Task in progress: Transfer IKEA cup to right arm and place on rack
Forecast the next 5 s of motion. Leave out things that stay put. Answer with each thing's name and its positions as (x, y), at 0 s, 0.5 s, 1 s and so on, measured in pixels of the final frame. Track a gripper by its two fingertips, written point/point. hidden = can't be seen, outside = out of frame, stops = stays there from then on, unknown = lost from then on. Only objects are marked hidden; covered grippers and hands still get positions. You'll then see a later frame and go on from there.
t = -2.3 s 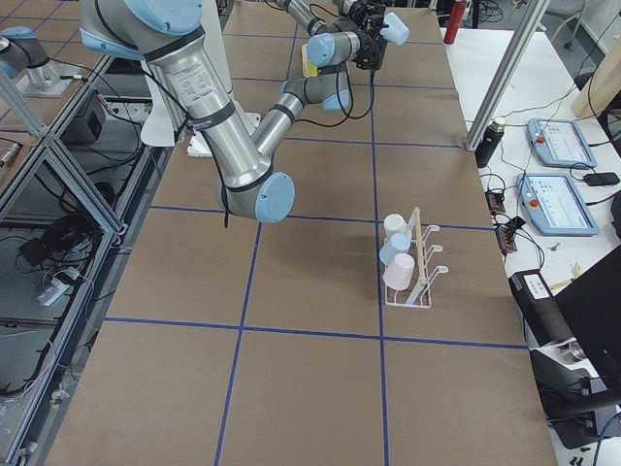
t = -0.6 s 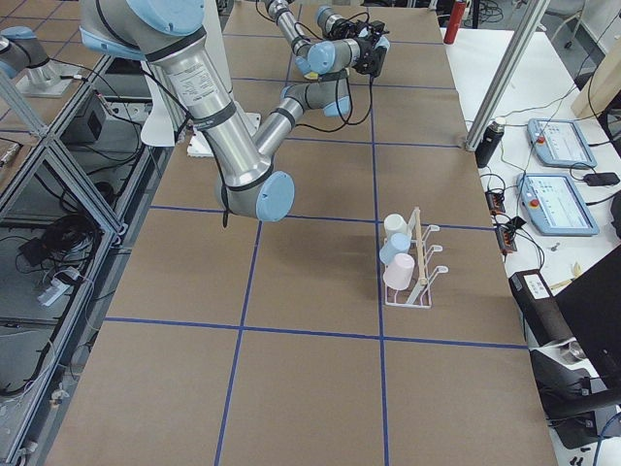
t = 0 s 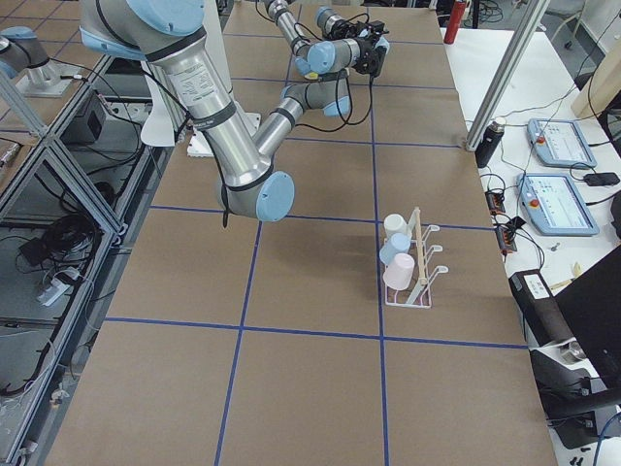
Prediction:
light blue cup: (379, 44) (380, 45) (381, 46) (399, 66) (417, 88) (444, 151) (455, 206) (459, 244) (456, 260) (452, 264) (448, 268)
robot's left gripper: (365, 50)/(365, 49) (364, 50)/(365, 49) (360, 56)/(368, 39) (359, 58)/(370, 32) stops
robot's right gripper: (387, 32)/(379, 59) (387, 36)/(380, 57) (387, 39)/(381, 58) (399, 38)/(393, 59) (428, 78)/(423, 99) (455, 143)/(452, 165) (468, 205)/(469, 225) (473, 232)/(476, 252) (469, 250)/(474, 269) (464, 254)/(469, 272) (461, 252)/(467, 274)

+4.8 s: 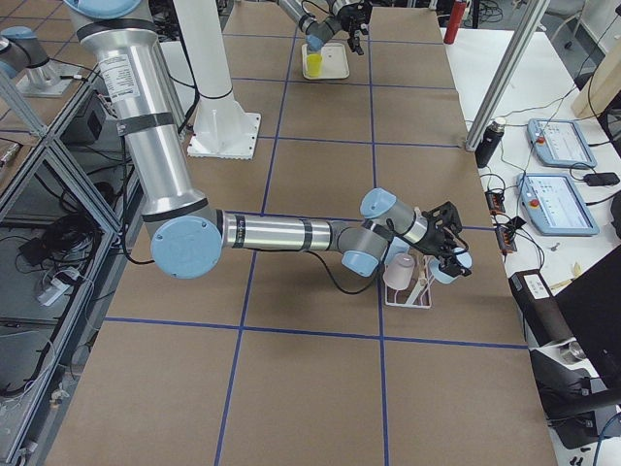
light blue cup: (450, 266) (446, 270) (441, 275) stops
robot's left gripper: (362, 52)/(366, 34) (362, 52)/(366, 34) (367, 44)/(369, 27) (366, 23)/(366, 14) (360, 12)/(358, 6) outside (345, 4)/(341, 10) (328, 18)/(324, 23) (317, 29)/(313, 35) (315, 35)/(311, 40) (320, 40)/(317, 46)
robot's right gripper: (463, 255)/(468, 273) (462, 247)/(469, 272) (471, 225)/(481, 253) (460, 194)/(467, 224) (448, 167)/(450, 198) (445, 161)/(446, 192) (444, 154)/(444, 185) (427, 132)/(426, 162) (406, 107)/(404, 137) (402, 98)/(399, 128) (401, 98)/(398, 128)

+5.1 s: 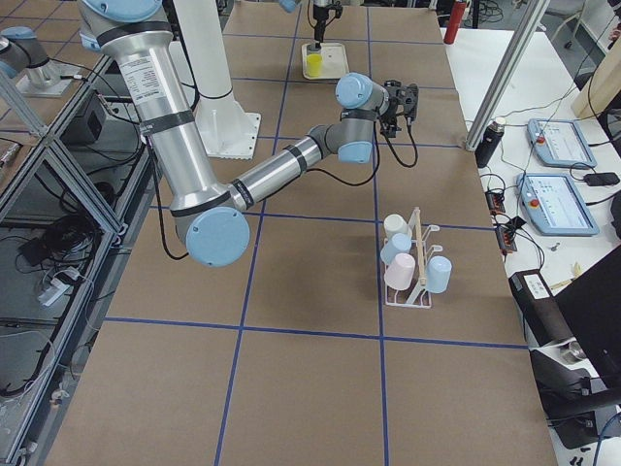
grey cup: (313, 52) (313, 52) (314, 52) (314, 50) (336, 35) (361, 33) (386, 34) (393, 25) (391, 30) (388, 37) (385, 43)
robot's left gripper: (320, 41)/(317, 46) (320, 41)/(316, 46) (317, 44)/(314, 48) (315, 45)/(315, 45) (333, 26)/(333, 26) (364, 18)/(364, 18) (379, 29)/(379, 29) (386, 26)/(386, 26) (386, 28)/(386, 28) (383, 37)/(384, 36) (375, 48)/(375, 48)
robot's right gripper: (401, 98)/(398, 128) (401, 98)/(398, 127) (401, 98)/(398, 128) (401, 99)/(398, 129) (401, 100)/(398, 129) (401, 99)/(397, 129) (400, 82)/(395, 112) (395, 56)/(387, 85) (387, 44)/(380, 72) (385, 37)/(377, 65) (385, 38)/(377, 66)

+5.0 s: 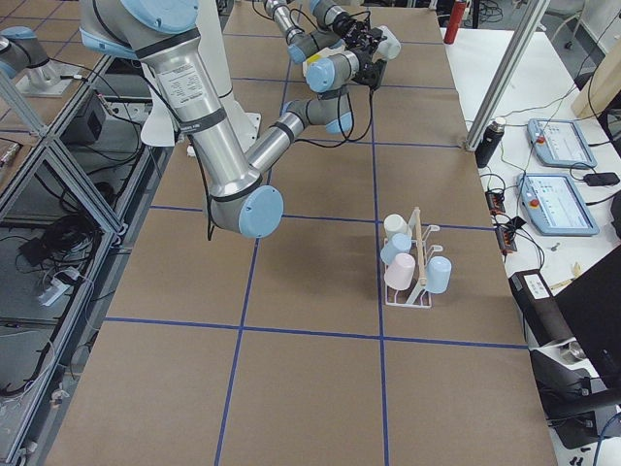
grey cup: (385, 43) (384, 45) (379, 50) (377, 51) (377, 51) (378, 52) (399, 80) (421, 110) (443, 142) (453, 187) (455, 213)
robot's left gripper: (375, 48)/(376, 47) (372, 50)/(373, 49) (367, 54)/(367, 54) (365, 56)/(365, 55) (364, 56)/(365, 55) (361, 60)/(370, 46) (357, 62)/(372, 37) (358, 67)/(369, 42) (353, 67)/(360, 49) (349, 62)/(355, 46) (348, 63)/(355, 47)
robot's right gripper: (385, 38)/(377, 65) (384, 40)/(376, 67) (383, 40)/(375, 67) (384, 39)/(376, 66) (384, 40)/(376, 66) (385, 43)/(379, 63) (396, 46)/(391, 67) (424, 78)/(420, 100) (448, 133)/(447, 154) (460, 183)/(463, 200) (462, 205)/(467, 222)

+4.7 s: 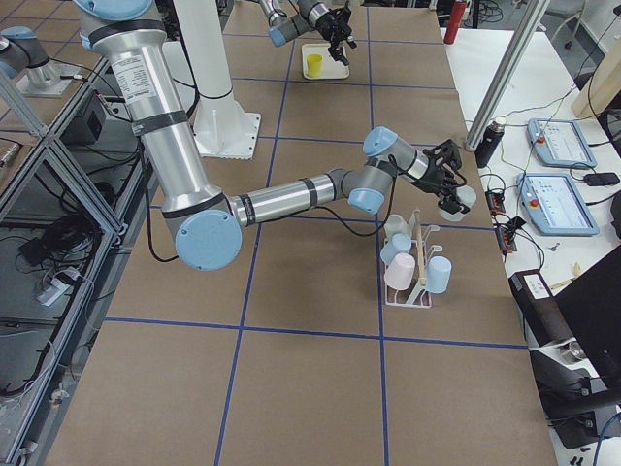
grey cup: (457, 203) (454, 218) (451, 233) (447, 238) (444, 238) (440, 242) (438, 250) stops
robot's left gripper: (348, 62)/(355, 46) (348, 63)/(355, 47) (347, 64)/(354, 49) (347, 66)/(353, 51) (346, 67)/(353, 52) (346, 67)/(353, 53) (346, 67)/(353, 52) (346, 67)/(353, 52) (344, 64)/(350, 52) (339, 56)/(342, 51) (338, 46)/(339, 49)
robot's right gripper: (462, 193)/(466, 210) (461, 212)/(465, 230) (456, 225)/(460, 243) (454, 228)/(458, 245) (449, 228)/(453, 245) (444, 234)/(448, 251) (443, 235)/(447, 254) (442, 229)/(448, 252) (442, 209)/(449, 234) (434, 172)/(442, 197) (415, 137)/(420, 162)

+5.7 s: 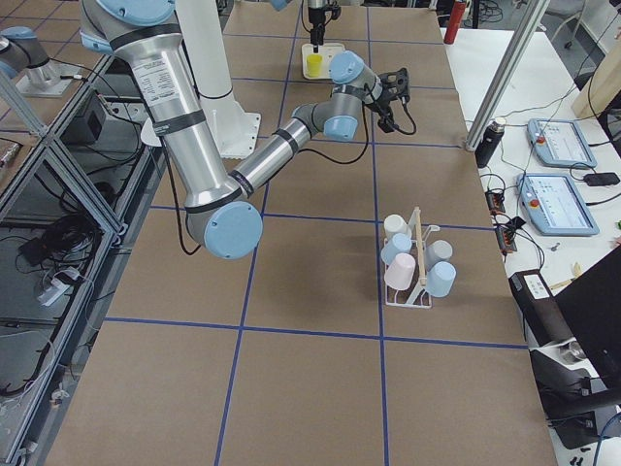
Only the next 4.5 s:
yellow cup: (313, 65) (313, 65) (314, 65) (315, 65) (316, 65) (327, 52) (353, 38) (373, 32) (382, 31) (387, 30)
robot's left gripper: (322, 44)/(317, 51) (319, 46)/(314, 54) (319, 51)/(315, 58) (318, 54)/(316, 58) (318, 56)/(317, 57) (327, 44)/(327, 44) (353, 27)/(353, 28) (369, 25)/(369, 25) (379, 25)/(379, 25) (383, 31)/(383, 31)
robot's right gripper: (395, 101)/(396, 128) (390, 97)/(391, 124) (390, 97)/(390, 124) (390, 98)/(390, 124) (390, 98)/(390, 124) (390, 97)/(390, 123) (390, 94)/(389, 120) (389, 78)/(386, 107) (386, 52)/(381, 81) (386, 35)/(380, 64)

